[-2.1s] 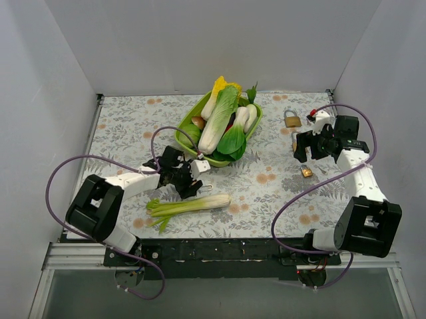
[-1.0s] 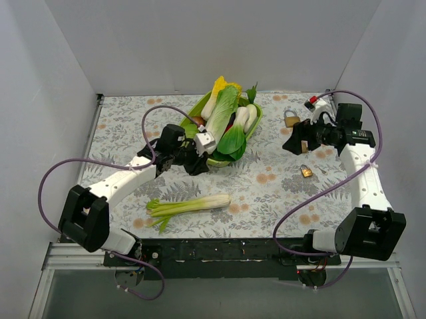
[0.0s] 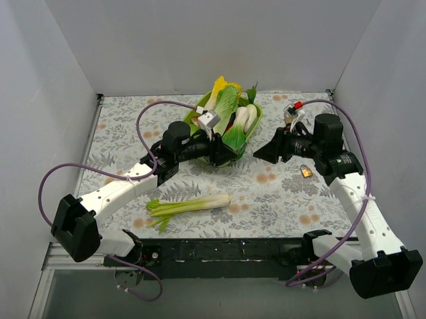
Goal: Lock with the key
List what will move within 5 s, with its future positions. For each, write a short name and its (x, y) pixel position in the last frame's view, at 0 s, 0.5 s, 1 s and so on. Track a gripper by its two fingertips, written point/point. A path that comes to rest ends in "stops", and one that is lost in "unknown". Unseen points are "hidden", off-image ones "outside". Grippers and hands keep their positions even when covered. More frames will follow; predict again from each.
small brass padlock with long shackle: (237, 152) hidden hidden hidden (248, 174) (243, 180) (242, 178) (238, 166) (238, 161) (237, 158) (236, 163)
robot's left gripper: (233, 151)/(237, 154) (239, 148)/(244, 152) (242, 148)/(247, 152) (237, 150)/(246, 157) (227, 156)/(229, 162) (238, 167)/(239, 171) (240, 168)/(240, 169) (232, 154)/(233, 155) (232, 149)/(233, 149) (233, 147)/(233, 147) (221, 145)/(226, 155)
robot's right gripper: (253, 153)/(260, 150) (241, 147)/(248, 148) (241, 145)/(242, 145) (240, 149)/(240, 149) (239, 170)/(239, 170) (234, 177)/(234, 177) (233, 177)/(233, 177) (236, 177)/(239, 161) (240, 170)/(244, 158) (233, 171)/(235, 163) (235, 166)/(235, 166)

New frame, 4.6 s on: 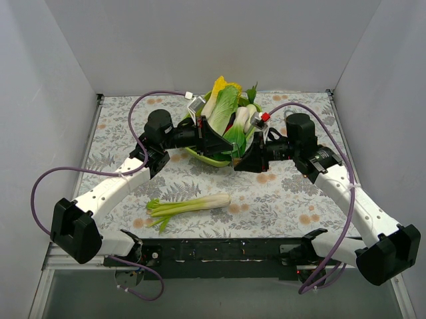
small brass padlock with long shackle: (236, 158) (235, 164) (234, 170) (232, 176) (231, 172) (231, 166) (231, 164) (230, 164) (229, 163) (224, 165) (223, 165)
robot's left gripper: (233, 146)/(233, 147) (217, 148)/(222, 160) (226, 157)/(225, 177) (230, 172)/(230, 174) (227, 162)/(227, 164) (228, 159)/(228, 161) (227, 158)/(227, 160) (228, 160)/(228, 161) (229, 160)/(229, 161) (219, 158)/(219, 159) (218, 159)/(218, 160)
robot's right gripper: (233, 166)/(234, 165) (236, 168)/(236, 167) (234, 182)/(234, 182) (234, 184)/(234, 183) (235, 183)/(236, 164) (230, 174)/(230, 164) (228, 173)/(228, 171) (226, 174)/(226, 172) (225, 173)/(225, 171) (229, 170)/(231, 158) (233, 173)/(234, 163)

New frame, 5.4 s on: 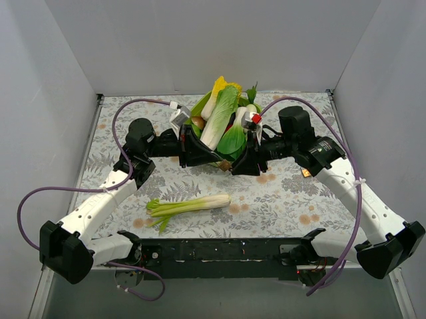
small brass padlock with long shackle: (224, 163) (224, 163) (224, 163) (218, 154) (215, 158) (213, 163) (219, 166) (230, 170) (241, 170) (249, 161) (252, 165)
small silver key: (230, 170) (231, 170) (231, 171) (261, 169) hidden hidden hidden hidden (323, 171) (323, 171) hidden
robot's left gripper: (219, 157)/(219, 158) (220, 156)/(220, 157) (220, 156)/(220, 157) (213, 142)/(213, 143) (211, 153)/(211, 154) (210, 157)/(210, 158) (211, 159)/(211, 160) (215, 161)/(215, 162) (240, 164)/(241, 164) (248, 156)/(249, 156) (249, 156)/(250, 156)
robot's right gripper: (231, 172)/(231, 166) (229, 171)/(229, 168) (230, 173)/(230, 173) (256, 176)/(256, 176) (315, 184)/(315, 184) (326, 190)/(326, 190) (328, 194)/(328, 194) (321, 194)/(335, 194) (285, 157)/(298, 143) (253, 169)/(262, 154) (248, 168)/(254, 156)

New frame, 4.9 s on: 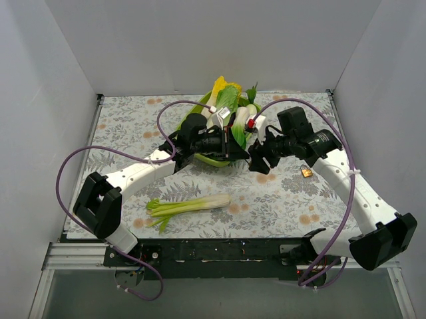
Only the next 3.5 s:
small brass padlock with long shackle: (252, 165) (252, 164) (252, 164) (268, 167) (302, 188) (311, 195) stops
robot's left gripper: (249, 156)/(250, 156) (250, 156)/(251, 156) (250, 156)/(251, 155) (236, 148)/(248, 145) (222, 145)/(234, 147) (219, 146)/(232, 147) (217, 145)/(230, 146) (213, 145)/(227, 146)
robot's right gripper: (249, 169)/(255, 157) (247, 167)/(254, 154) (249, 165)/(252, 159) (273, 169)/(278, 165) (308, 194)/(314, 193) (307, 197)/(313, 196) (308, 196)/(314, 195) (303, 195)/(315, 195)

